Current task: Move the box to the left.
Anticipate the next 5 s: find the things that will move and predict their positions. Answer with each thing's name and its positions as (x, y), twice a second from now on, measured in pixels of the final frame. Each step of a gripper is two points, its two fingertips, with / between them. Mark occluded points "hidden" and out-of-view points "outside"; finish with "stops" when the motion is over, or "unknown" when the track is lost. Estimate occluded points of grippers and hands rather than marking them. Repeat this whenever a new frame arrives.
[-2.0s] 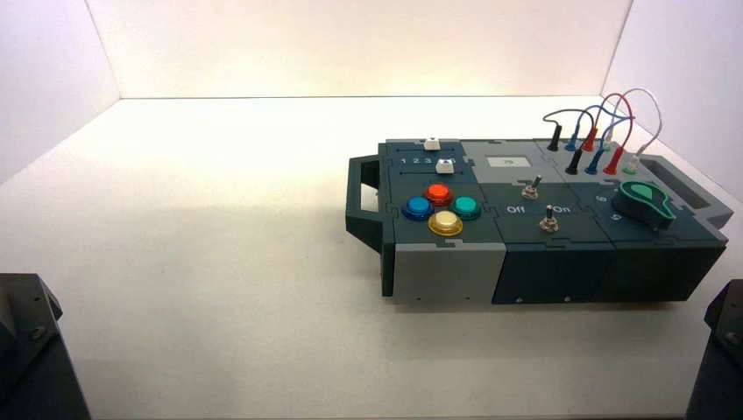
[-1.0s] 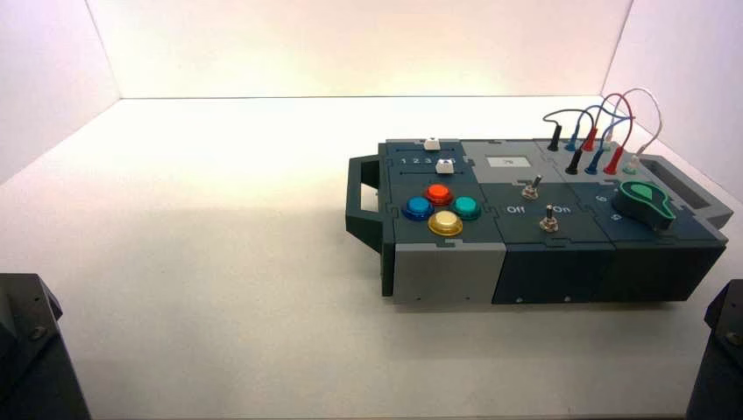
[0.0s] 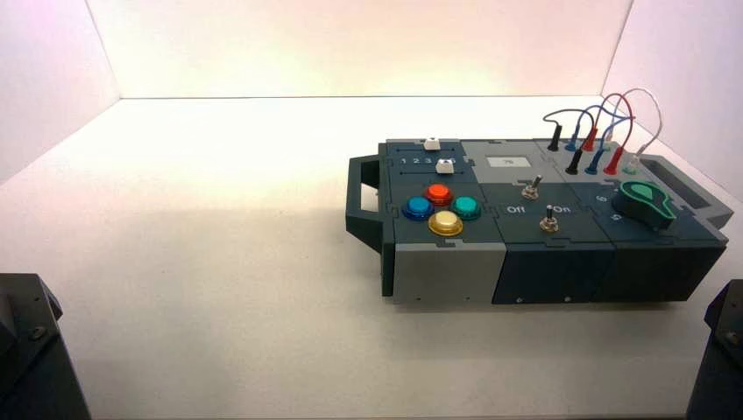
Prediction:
control box with buttons and wires: (543, 219) (543, 219) (545, 220) (547, 220) (548, 220) (548, 220) (548, 220) (548, 220) (547, 220) (542, 220) (527, 219)
robot's left gripper: outside outside outside (276, 53)/(316, 56) (283, 97)/(334, 99) (323, 144)/(374, 150) (327, 159)/(378, 167) (348, 163)/(398, 171) (345, 167)/(396, 176) (325, 185)/(376, 196) (314, 178)/(364, 189)
robot's right gripper: outside outside outside (735, 22)/outside (702, 70)/outside (690, 115)/outside (675, 154)/(739, 159) (652, 172)/(712, 177) (647, 173)/(706, 177) (644, 172)/(702, 176) (629, 173)/(685, 175)

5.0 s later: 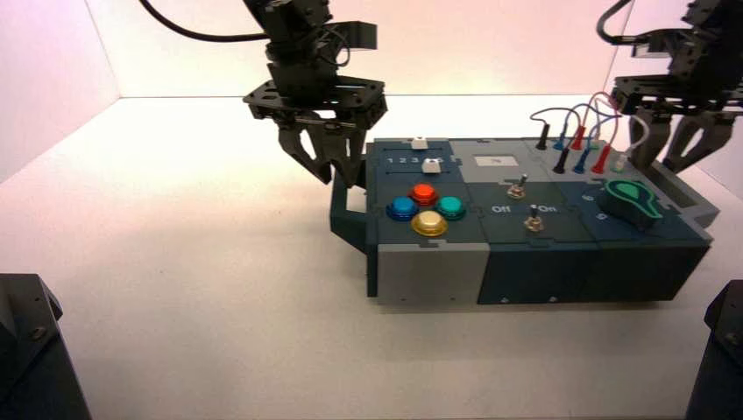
control box with buttons and wires: (527, 219) (496, 219) (477, 220) (459, 222) (438, 217) (412, 210) (386, 202) (365, 192) (299, 192) (279, 192) (276, 191)
robot's left gripper: (314, 178)/(364, 189) (292, 179)/(341, 189) (275, 179)/(324, 187) (263, 174)/(312, 180) (251, 171)/(300, 176) (239, 161)/(288, 166) (219, 156)/(268, 160) (202, 152)/(251, 154) (230, 121)/(277, 122) (219, 111)/(266, 113) (200, 33)/(252, 31)
robot's right gripper: (629, 173)/(685, 175) (602, 174)/(655, 173) (585, 175)/(636, 172) (565, 172)/(614, 168) (544, 172)/(590, 168) (521, 162)/(568, 160) (491, 156)/(536, 155) (468, 143)/(514, 143) (432, 154)/(477, 153) (421, 154)/(471, 153) (440, 105)/(491, 108)

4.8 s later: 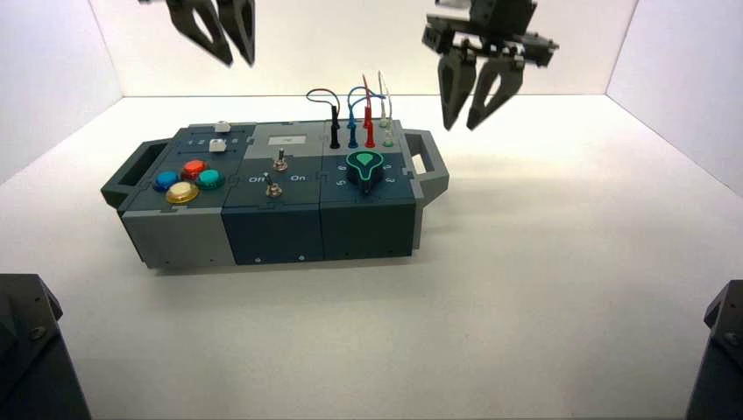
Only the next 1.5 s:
robot's left gripper: (209, 61)/(259, 60) outside (159, 20)/(215, 19) (164, 27)/(219, 27)
robot's right gripper: (438, 123)/(489, 125) (456, 69)/(509, 74) (508, 87)/(563, 87) (508, 85)/(564, 86)

